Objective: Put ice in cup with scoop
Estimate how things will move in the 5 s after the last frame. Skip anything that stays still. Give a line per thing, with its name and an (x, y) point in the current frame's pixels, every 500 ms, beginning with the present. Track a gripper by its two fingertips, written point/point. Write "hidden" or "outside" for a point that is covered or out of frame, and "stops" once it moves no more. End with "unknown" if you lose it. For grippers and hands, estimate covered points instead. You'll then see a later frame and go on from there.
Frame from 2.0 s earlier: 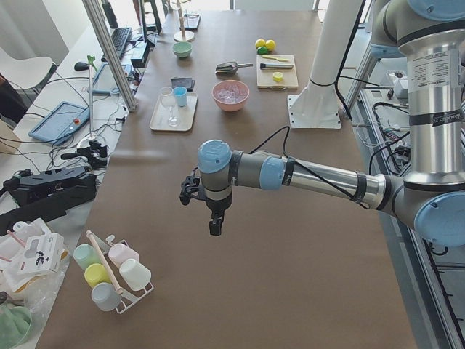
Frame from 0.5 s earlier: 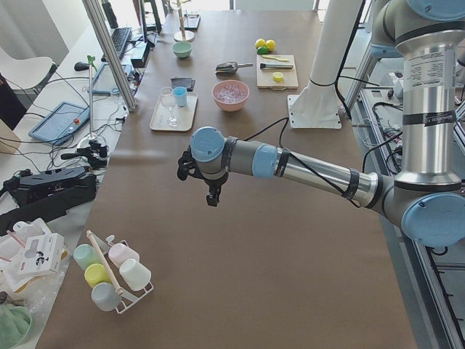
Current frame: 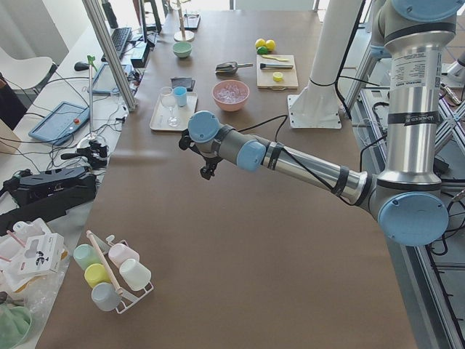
robot's left gripper: (212, 174)/(224, 154) (214, 156)/(232, 144) (217, 132)/(236, 126) (226, 126)/(244, 123) (228, 123)/(245, 122) (225, 121)/(242, 122) (228, 118)/(245, 119) (227, 118)/(243, 118) (223, 119)/(239, 118) (222, 115)/(238, 115) (221, 114)/(237, 114)
robot's right gripper: outside (237, 7)/(235, 0) (237, 27)/(236, 20) (242, 46)/(241, 39) (245, 62)/(245, 54) (249, 68)/(249, 60) (251, 70)/(250, 61) (251, 70)/(250, 62) (251, 70)/(250, 62) (251, 70)/(251, 64) (251, 69)/(251, 67)

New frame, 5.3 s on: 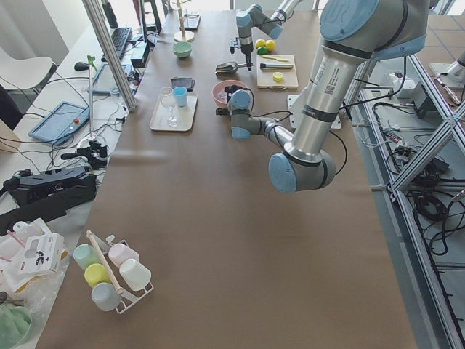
metal scoop: (230, 68) (228, 61) (226, 55) (227, 53) (229, 53) (231, 54) (236, 59) (241, 65) (245, 70) (245, 72) (242, 76)
robot's right gripper: (251, 69)/(251, 67) (251, 66)/(251, 65) (248, 58)/(247, 56) (243, 46)/(242, 44) (249, 42)/(247, 40) (254, 41)/(252, 39) (263, 45)/(261, 43) (266, 48)/(264, 46) (266, 50)/(264, 48) (265, 51)/(263, 49) (261, 56)/(259, 54)

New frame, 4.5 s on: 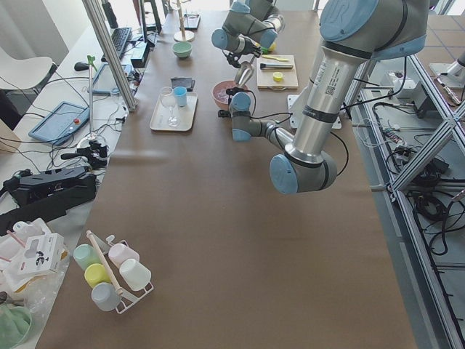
metal scoop: (245, 72) (242, 76) (239, 80) (238, 82) (237, 83) (237, 84) (237, 83) stops
clear ice cube: (224, 94) (224, 95) (224, 95) (224, 95) (224, 94) (224, 94) (223, 92) (222, 91) (221, 92) (214, 101) (202, 116)
robot's right gripper: (265, 51)/(262, 49) (261, 56)/(259, 54) (258, 63)/(255, 61) (255, 68)/(253, 66) (255, 71)/(252, 69) (254, 71)/(252, 69) (251, 73)/(248, 71) stops

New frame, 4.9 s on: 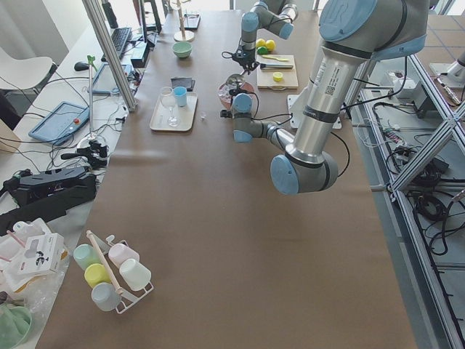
metal scoop: (237, 80) (238, 78) (238, 77) (239, 75) (234, 73) (229, 70) (223, 69) (215, 69) (206, 70) (197, 76) (197, 77)
robot's left gripper: (225, 116)/(241, 117) (225, 116)/(242, 117) (226, 116)/(242, 117) (226, 116)/(242, 117) (227, 116)/(243, 117) (227, 116)/(243, 117) (227, 116)/(243, 117) (223, 120)/(239, 121) (216, 129)/(233, 134) (216, 140)/(234, 142) (212, 157)/(232, 158)
robot's right gripper: (250, 73)/(247, 71) (252, 71)/(249, 70) (253, 70)/(250, 69) (252, 72)/(249, 71) (252, 73)/(249, 71) (250, 70)/(247, 68) (247, 65)/(245, 64) (242, 64)/(241, 63) (230, 66)/(230, 64) (221, 71)/(221, 69) (219, 71)/(219, 69)

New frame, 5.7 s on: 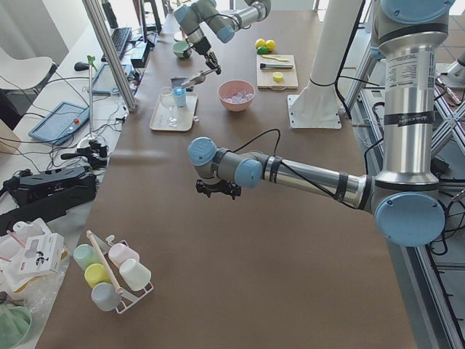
metal scoop: (197, 79) (198, 79) (202, 76) (209, 70) (216, 67) (222, 65) (227, 63) (230, 64) stops
robot's left gripper: (211, 195)/(233, 197) (204, 220)/(229, 221) (203, 244)/(230, 242) (207, 271)/(235, 263) (210, 281)/(238, 270) (219, 288)/(239, 265) (220, 283)/(231, 254) (225, 278)/(228, 248) (232, 274)/(229, 244) stops
robot's right gripper: (221, 72)/(221, 70) (222, 71)/(223, 70) (224, 71)/(225, 69) (231, 65)/(231, 64) (244, 61)/(244, 59) (250, 60)/(250, 58) (250, 63)/(250, 61) (252, 67)/(252, 65) stops

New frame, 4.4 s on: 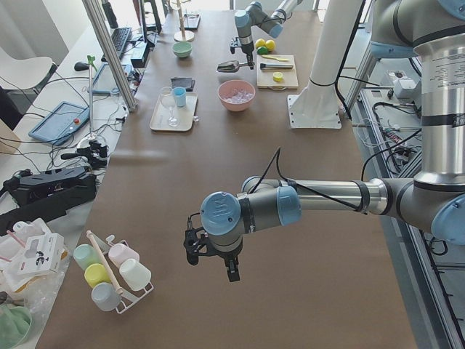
robot's right gripper: (253, 68)/(253, 66) (253, 69)/(253, 67) (251, 71)/(251, 69) (251, 73)/(251, 66) (251, 73)/(251, 64) (249, 70)/(249, 61) (241, 60)/(241, 52) (239, 42)/(239, 34) (239, 19)/(238, 11) (233, 6)/outside (234, 7)/(235, 0)

